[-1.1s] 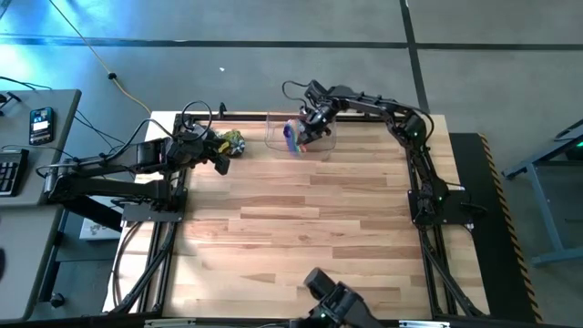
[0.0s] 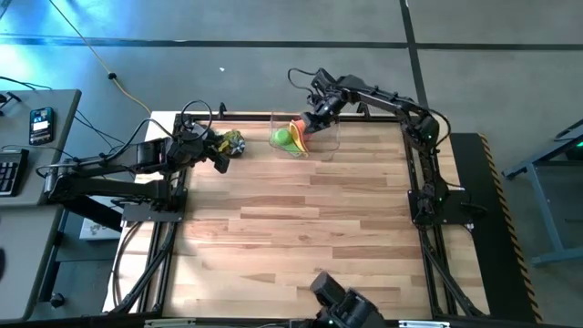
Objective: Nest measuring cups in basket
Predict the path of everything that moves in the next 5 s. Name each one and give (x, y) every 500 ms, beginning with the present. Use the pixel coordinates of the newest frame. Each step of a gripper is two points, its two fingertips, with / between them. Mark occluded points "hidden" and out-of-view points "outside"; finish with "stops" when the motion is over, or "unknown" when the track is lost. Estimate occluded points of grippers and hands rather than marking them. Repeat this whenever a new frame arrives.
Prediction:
robot's left gripper: (224, 137)/(229, 141) (221, 137)/(225, 141) (201, 138)/(204, 142) (209, 150)/(211, 154) (223, 160)/(225, 164) stops
robot's right gripper: (304, 135)/(309, 135) (298, 139)/(302, 136) (269, 148)/(271, 143) (260, 152)/(261, 147) (295, 138)/(295, 130) (354, 143)/(353, 133) (389, 163)/(389, 154) (384, 170)/(384, 162) (367, 175)/(366, 169) stops

